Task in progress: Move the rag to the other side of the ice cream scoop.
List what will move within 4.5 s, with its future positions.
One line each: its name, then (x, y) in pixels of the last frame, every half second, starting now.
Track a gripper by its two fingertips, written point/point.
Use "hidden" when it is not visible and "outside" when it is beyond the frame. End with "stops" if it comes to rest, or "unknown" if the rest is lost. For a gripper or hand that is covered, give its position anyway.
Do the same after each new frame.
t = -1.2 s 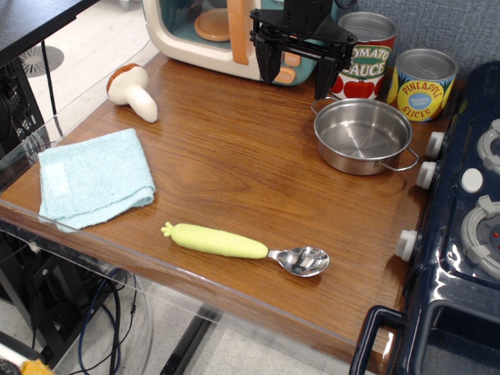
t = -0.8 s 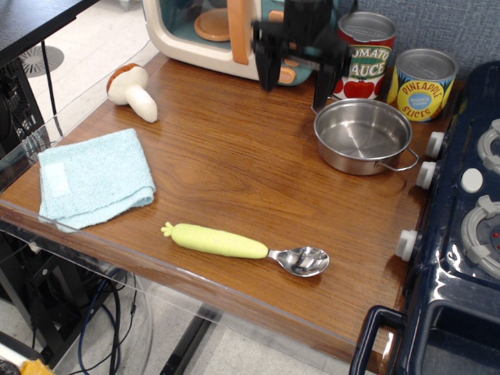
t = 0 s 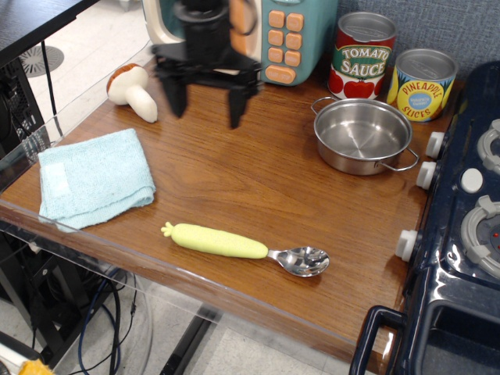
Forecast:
light blue rag: (95, 179) (95, 179) (95, 179) (99, 177) (104, 174) (178, 188) (252, 201) (318, 215) (339, 227) (341, 229)
black robot gripper: (178, 116)/(234, 128) (83, 149)/(143, 152) (58, 174)/(119, 170) (55, 185)/(113, 176) (66, 187)/(120, 175) (141, 195)/(195, 190) (216, 202)/(271, 205) (282, 212)/(338, 221) (303, 225)/(362, 237) (300, 198)/(364, 209)

